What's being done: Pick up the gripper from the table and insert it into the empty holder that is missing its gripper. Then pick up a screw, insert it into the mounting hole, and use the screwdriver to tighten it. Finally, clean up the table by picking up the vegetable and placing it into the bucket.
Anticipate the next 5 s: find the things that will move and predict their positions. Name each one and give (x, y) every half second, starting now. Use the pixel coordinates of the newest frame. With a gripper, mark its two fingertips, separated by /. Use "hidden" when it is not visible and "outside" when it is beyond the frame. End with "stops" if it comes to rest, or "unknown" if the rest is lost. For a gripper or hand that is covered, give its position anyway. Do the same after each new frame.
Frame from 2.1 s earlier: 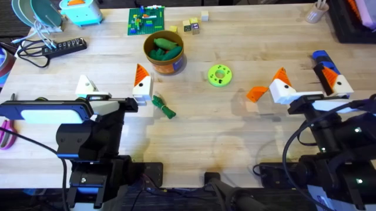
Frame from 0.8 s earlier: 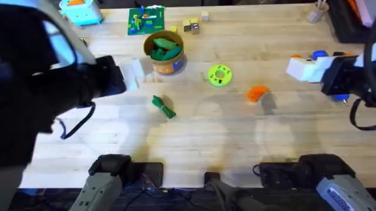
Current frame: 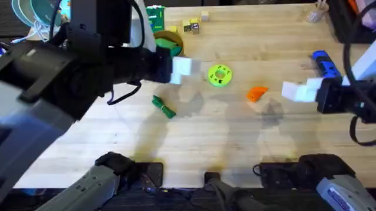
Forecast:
robot's left gripper: (166, 60)/(194, 62) (183, 29)/(219, 37) (188, 10)/(224, 25) (181, 42)/(213, 67) (175, 70)/(202, 94) (176, 80)/(201, 102) stops
robot's right gripper: (287, 83)/(322, 82) (284, 110)/(318, 109) (284, 110)/(318, 109) (284, 110)/(318, 109) (284, 110)/(318, 109) (284, 110)/(318, 109) (285, 110)/(319, 109) (288, 109)/(323, 107) (277, 98)/(308, 93) (255, 101)/(279, 90) (251, 97)/(270, 88)

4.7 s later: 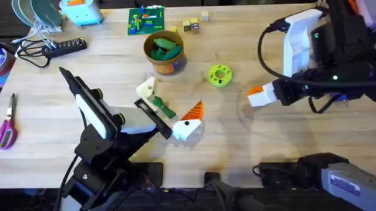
orange gripper finger: (257, 93) (256, 93) (245, 78) (206, 58) (184, 71) (176, 82) (171, 86) (169, 84) (165, 87) stops
robot's right gripper: (251, 97)/(274, 87) (253, 94)/(267, 87) (256, 86)/(256, 86) (211, 53)/(211, 53) (187, 72)/(187, 72) (182, 81)/(182, 81) (178, 83)/(178, 83) (174, 82)/(174, 82) (167, 84)/(167, 84) (162, 86)/(162, 86) (160, 84)/(160, 85)

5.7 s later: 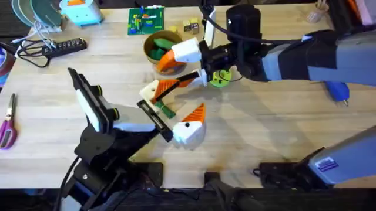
robot's right gripper: (160, 68)/(169, 82) (187, 25)/(194, 42) (204, 58)/(225, 58) (209, 80)/(231, 68) (210, 82)/(228, 73) (212, 84)/(222, 79) (216, 81)/(220, 79) (219, 81)/(219, 81) (217, 61)/(217, 61) (178, 66)/(178, 66) (167, 64)/(167, 64)

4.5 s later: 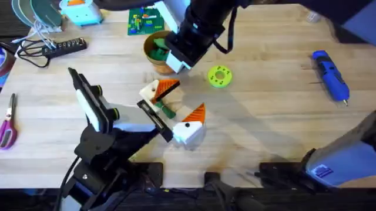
robot's right gripper: (178, 66)/(178, 66) (167, 64)/(167, 64) (159, 74)/(159, 74) (155, 85)/(155, 85) (156, 84)/(156, 84) (153, 84)/(153, 84) (154, 86)/(154, 86) (154, 89)/(156, 87) (155, 84)/(177, 61) (194, 48)/(221, 32) (235, 53)/(262, 43)

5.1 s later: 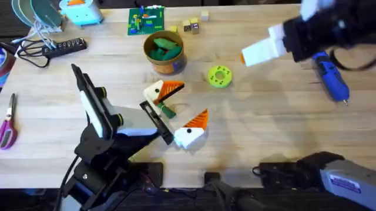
orange gripper finger: (169, 90) (177, 99) stops
small black screw: (157, 90) (165, 101) stops
robot's left gripper: (185, 86)/(207, 110) (195, 97)/(195, 97) stops
robot's right gripper: (242, 58)/(268, 48) (243, 59)/(268, 48) (241, 60)/(265, 52) (311, 43)/(347, 42) (330, 67)/(366, 64) (318, 70)/(347, 62) (310, 66)/(337, 61) (309, 67)/(330, 65) (309, 68)/(328, 66) (306, 71)/(329, 69) (307, 71)/(326, 68)

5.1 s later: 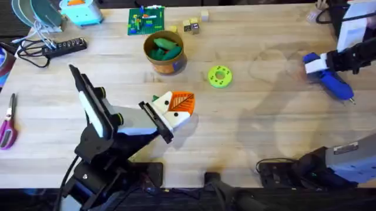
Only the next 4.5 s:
blue electric screwdriver: (329, 77) (329, 77) (328, 78) (328, 74) (333, 64) (348, 45) (371, 34) (345, 17) (272, 4) (206, 8)
robot's right gripper: (308, 72)/(325, 69) (313, 71)/(321, 69) (315, 70)/(320, 70) (324, 57)/(329, 57) (325, 58)/(329, 58) (347, 34)/(351, 35) outside outside outside outside

